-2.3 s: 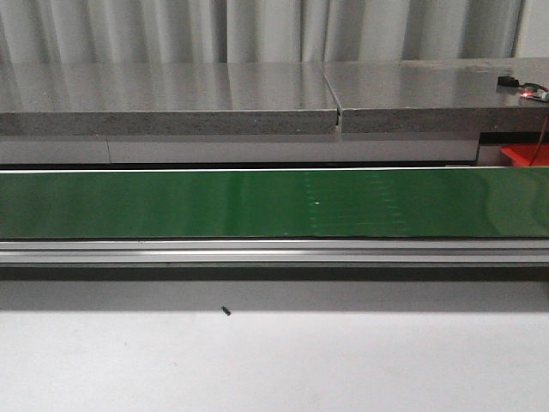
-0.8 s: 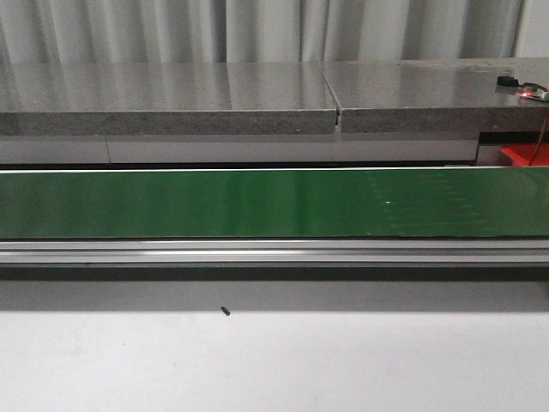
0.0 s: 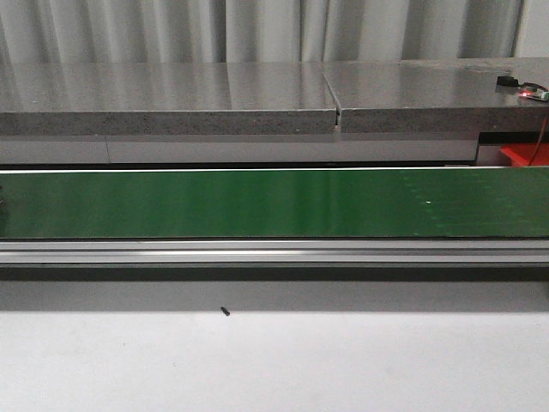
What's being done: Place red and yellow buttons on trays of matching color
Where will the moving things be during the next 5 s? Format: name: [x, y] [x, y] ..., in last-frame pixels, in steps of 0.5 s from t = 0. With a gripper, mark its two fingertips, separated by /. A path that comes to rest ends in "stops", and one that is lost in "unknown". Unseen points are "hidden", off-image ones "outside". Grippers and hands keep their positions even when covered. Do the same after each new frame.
yellow mushroom push button: [1, 197] [6, 178] [22, 170] [46, 169] [72, 169] [97, 169] [121, 169] [146, 169] [170, 168] [195, 168] [223, 168]

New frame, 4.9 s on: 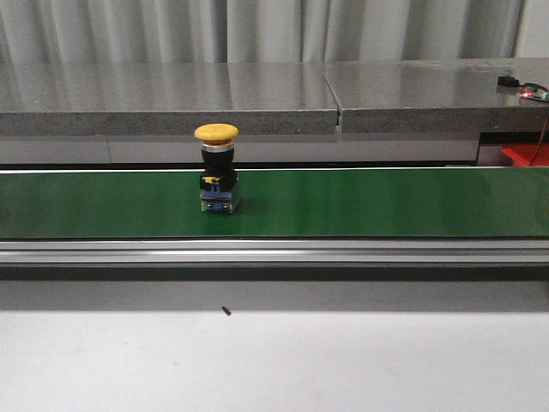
yellow mushroom push button: [218, 168] [245, 168] [272, 168] [297, 167] [323, 167] [349, 167] [375, 167] [403, 167] [430, 167] [454, 167] [470, 168]
yellow mushroom push button: hidden hidden hidden [2, 186] [15, 180] [28, 173] [44, 167] [69, 167] [93, 167] [117, 166] [143, 166]
robot's right gripper: outside outside outside outside outside outside outside [526, 70]/outside [446, 115]/[502, 116] [438, 161]/[480, 160] [483, 137]/[515, 137]

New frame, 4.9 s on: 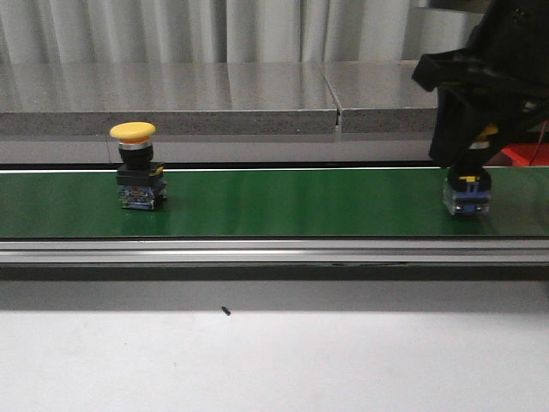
yellow mushroom push button: [137, 166] [164, 166] [189, 166] [214, 166] [239, 166] [264, 166] [289, 165] [314, 165] [339, 165] [364, 165] [389, 165]
robot's right gripper: [460, 157]/[491, 157] outside outside outside outside outside outside outside [479, 98]/[527, 98] [394, 135]/[436, 133] [375, 160]/[413, 156]

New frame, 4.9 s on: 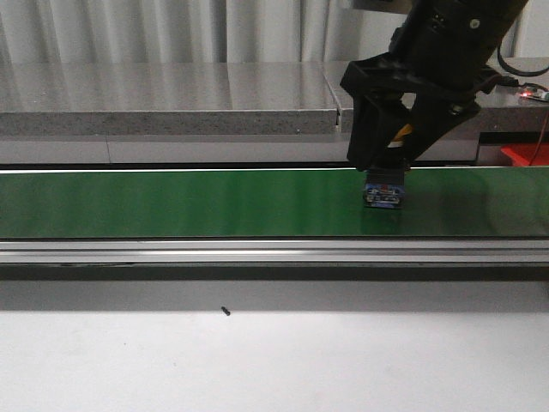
yellow mushroom push button: [386, 165] [428, 153] [510, 116] hidden hidden hidden hidden hidden hidden hidden hidden
robot's right gripper: [376, 161]/[416, 157] [396, 159]/[424, 155] outside outside outside outside outside outside outside outside outside

